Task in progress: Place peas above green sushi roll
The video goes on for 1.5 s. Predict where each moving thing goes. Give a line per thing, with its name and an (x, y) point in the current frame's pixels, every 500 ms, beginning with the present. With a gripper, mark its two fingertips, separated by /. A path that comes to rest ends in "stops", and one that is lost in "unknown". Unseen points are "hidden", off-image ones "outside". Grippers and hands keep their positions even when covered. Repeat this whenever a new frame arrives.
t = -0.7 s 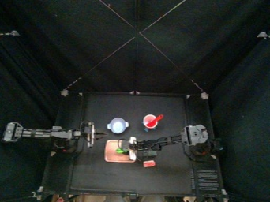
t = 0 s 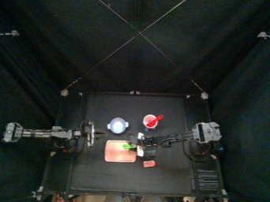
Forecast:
green pea pod: (129, 147) (143, 141) (147, 140) (148, 139)
robot's right gripper: (129, 151)/(129, 144) (143, 146)/(144, 139) (148, 144)/(148, 137) (149, 144)/(150, 138)

